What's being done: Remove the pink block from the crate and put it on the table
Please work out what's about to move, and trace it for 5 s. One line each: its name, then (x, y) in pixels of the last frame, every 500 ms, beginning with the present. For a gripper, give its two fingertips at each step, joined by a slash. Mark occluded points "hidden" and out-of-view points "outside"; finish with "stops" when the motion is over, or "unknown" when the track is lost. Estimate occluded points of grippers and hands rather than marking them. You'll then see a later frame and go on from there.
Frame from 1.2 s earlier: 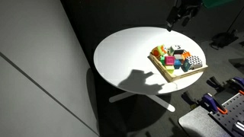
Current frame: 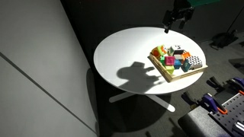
black robot gripper: (166, 33)/(180, 29) (164, 40)/(178, 37) (163, 45)/(176, 41) (163, 45)/(176, 42) (164, 48)/(176, 45) (164, 52)/(176, 49) (165, 55)/(177, 53) (165, 59)/(177, 56) (165, 59)/(175, 57) (164, 60)/(173, 57) (162, 58)/(170, 56)

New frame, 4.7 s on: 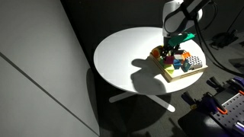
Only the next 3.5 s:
pink block: (169, 60) (164, 57) (158, 58) (156, 64) (155, 74) stops
black robot gripper: (164, 60)/(172, 57) (159, 57)/(167, 54) (153, 58)/(162, 55) (151, 64)/(160, 62) (151, 67)/(163, 64) (154, 63)/(166, 59) (159, 60)/(172, 55) (163, 56)/(176, 52)

